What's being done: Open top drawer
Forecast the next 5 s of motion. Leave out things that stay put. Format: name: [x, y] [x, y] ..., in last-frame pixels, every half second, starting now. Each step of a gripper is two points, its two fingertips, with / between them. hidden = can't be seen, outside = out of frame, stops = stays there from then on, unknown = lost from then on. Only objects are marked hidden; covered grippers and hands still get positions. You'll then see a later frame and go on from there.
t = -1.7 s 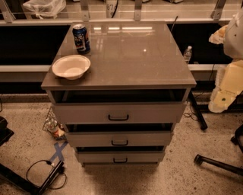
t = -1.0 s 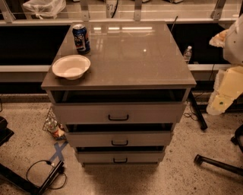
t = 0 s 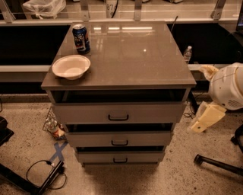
grey top drawer with black handle: [119, 106] [119, 106] [119, 106] [119, 106] [119, 106] [119, 106] [119, 106] [119, 106] [119, 107] [119, 110] [118, 114]
robot gripper with yellow fingers: [200, 69]/[193, 129] [193, 73]/[188, 132] [186, 77]/[182, 135] [175, 91]/[168, 148] [166, 99]/[159, 152] [158, 102]/[152, 150] [159, 99]/[154, 143] [161, 95]/[156, 137] [160, 98]/[156, 134] [160, 107]/[159, 128] [161, 115]/[161, 126]

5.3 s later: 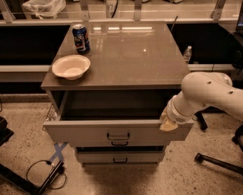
grey top drawer with black handle: [118, 116] [118, 117] [118, 120] [118, 125] [118, 130] stops
robot gripper with yellow fingers: [161, 118]/[161, 128] [162, 120]/[163, 130] [165, 127]/[166, 136] [168, 135]/[169, 145] [172, 144]/[173, 155] [172, 145]/[173, 155] [172, 145]/[172, 156] [173, 139]/[173, 160] [177, 119]/[179, 174] [172, 110]/[174, 144] [174, 112]/[175, 125]

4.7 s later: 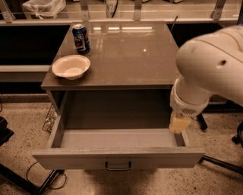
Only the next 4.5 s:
grey top drawer with black handle: [118, 130] [118, 130] [118, 130] [118, 130] [118, 130] [118, 130] [118, 134] [118, 139] [118, 143] [118, 143]
robot gripper with yellow fingers: [172, 110]/[173, 131] [175, 113]/[176, 121] [175, 116]/[176, 120] [174, 119]/[175, 123] [169, 125]/[170, 128] [164, 136]/[165, 140] [164, 145]/[164, 149] [165, 152]/[165, 156] [165, 157]/[166, 162] [165, 154]/[165, 164]

